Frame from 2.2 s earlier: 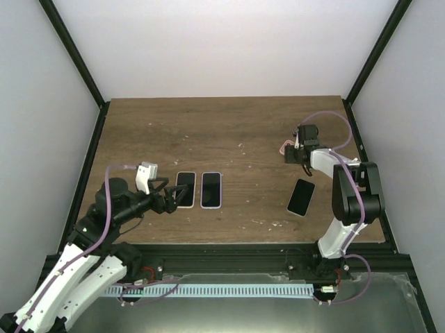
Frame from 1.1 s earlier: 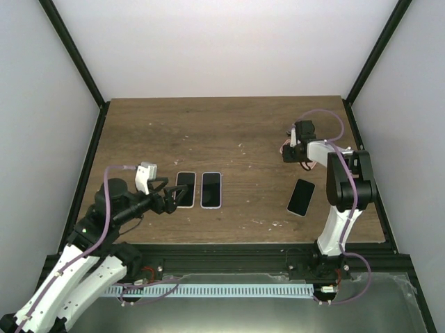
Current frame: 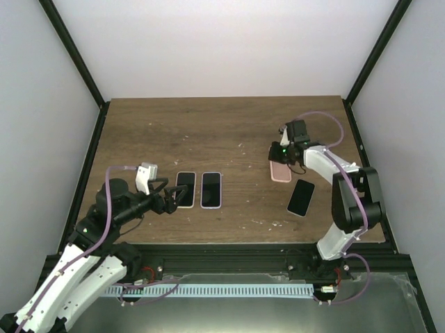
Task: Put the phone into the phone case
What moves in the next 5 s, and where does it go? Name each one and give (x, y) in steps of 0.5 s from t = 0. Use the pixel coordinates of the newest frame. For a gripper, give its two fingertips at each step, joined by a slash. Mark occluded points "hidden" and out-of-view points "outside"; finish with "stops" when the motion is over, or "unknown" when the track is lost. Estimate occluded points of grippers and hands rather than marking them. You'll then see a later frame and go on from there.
pink phone case: (280, 165) (255, 191) (246, 199) stops
black phone: (301, 198) (301, 198) (301, 198) (301, 198) (301, 198) (301, 198) (301, 198) (301, 198) (301, 198) (297, 196) (287, 194)
robot's right gripper: (270, 155)/(270, 155) (246, 180)/(246, 180) (236, 188)/(238, 189) (236, 181)/(254, 187) (274, 171)/(298, 182) (291, 180)/(314, 192) (290, 186)/(312, 197) (292, 187)/(314, 197) (292, 188)/(313, 198) (291, 187)/(310, 195) (279, 185)/(298, 191)

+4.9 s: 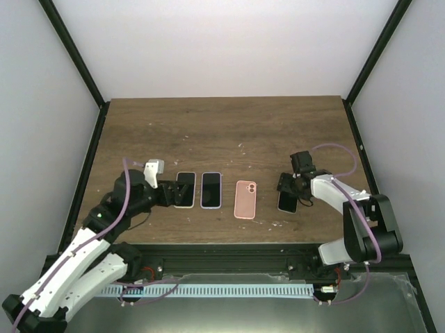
black phone: (289, 194) (272, 193) (254, 194) (246, 195) (245, 195) (245, 198) (244, 200) stops
robot's left gripper: (171, 183)/(188, 184) (192, 188)/(204, 186) (195, 190)/(207, 188) (193, 192)/(205, 191) (192, 193)/(204, 191) (192, 193)/(204, 192) (197, 195)/(209, 194) (210, 192)/(220, 191) (225, 195)/(233, 193) (233, 200)/(238, 198) (243, 199)/(244, 199)
robot's right gripper: (281, 185)/(299, 191) (263, 183)/(281, 188) (239, 185)/(255, 190) (236, 186)/(252, 193) (236, 187)/(253, 193) (236, 191)/(253, 196) (235, 188)/(255, 192) (249, 190)/(263, 193) (248, 196)/(259, 199) (250, 199)/(256, 201) (250, 200)/(256, 202)

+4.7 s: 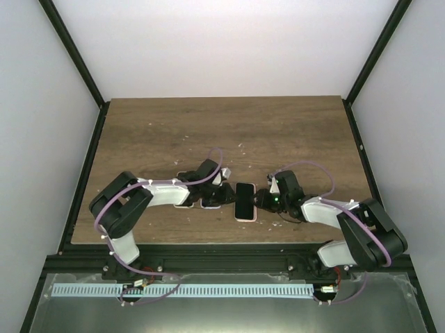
robot's left gripper: (236, 199)/(238, 198) (239, 201)/(244, 200) (232, 199)/(237, 199) (233, 205)/(237, 204) (239, 207)/(239, 207) (233, 206)/(240, 205) (228, 206)/(234, 205) (233, 207)/(235, 207) (234, 208)/(239, 208) (228, 206)/(236, 206) (231, 208)/(233, 208)
robot's right gripper: (250, 199)/(256, 202) (250, 200)/(256, 202) (250, 203)/(257, 205) (250, 207)/(255, 209) (248, 209)/(251, 211) stops

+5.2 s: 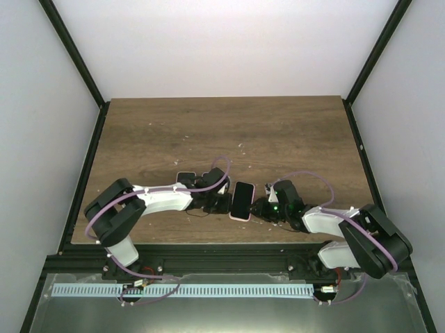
pink phone case: (242, 202) (242, 202) (243, 201) (243, 201) (242, 199) (241, 198) (239, 198) (237, 186) (235, 193) stops
black phone: (242, 201) (242, 201) (243, 201) (243, 200) (241, 198) (240, 198) (238, 197) (237, 185) (235, 192) stops
robot's left gripper: (232, 209)/(233, 209) (229, 205)/(233, 204) (234, 200)/(238, 199) (234, 200)/(234, 200) (233, 200)/(233, 200) (232, 201)/(233, 201) (226, 194)/(234, 193) (217, 178)/(226, 180) (224, 180)/(226, 182) stops
robot's right gripper: (247, 209)/(250, 211) (250, 204)/(256, 206) (249, 200)/(256, 203) (246, 197)/(253, 202) (243, 194)/(249, 199) (243, 198)/(246, 200) (241, 197)/(242, 198) (242, 187)/(242, 187) (240, 195)/(240, 194) (240, 197)/(239, 196) (239, 194)/(238, 193)

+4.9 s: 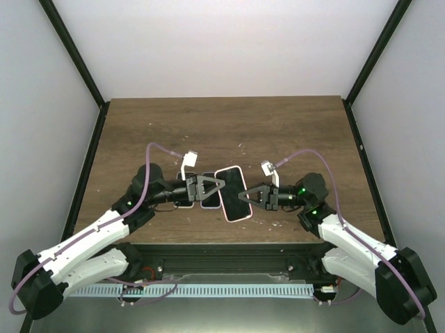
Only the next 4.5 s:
pink phone case: (234, 194) (235, 178) (237, 170) (236, 170) (234, 180) (231, 184) (235, 183) (239, 183) (240, 186) (242, 189)
black phone: (234, 194) (235, 178) (237, 170) (236, 170) (234, 180) (231, 184) (235, 183) (238, 182) (240, 186) (242, 189)
robot's left gripper: (222, 182)/(225, 183) (224, 189)/(227, 190) (226, 192)/(227, 192) (226, 192)/(227, 192) (221, 185)/(226, 184) (225, 183)/(226, 183) (198, 181)/(217, 182) (179, 179)/(200, 184) (172, 180)/(193, 185) (170, 179)/(191, 182)
robot's right gripper: (239, 195)/(238, 194) (240, 180)/(240, 180) (242, 172)/(241, 172) (241, 173)/(241, 173) (239, 182)/(239, 182) (236, 185)/(236, 185) (239, 186)/(240, 186) (240, 183)/(242, 184) (242, 186)/(245, 187) (247, 184)/(257, 188)

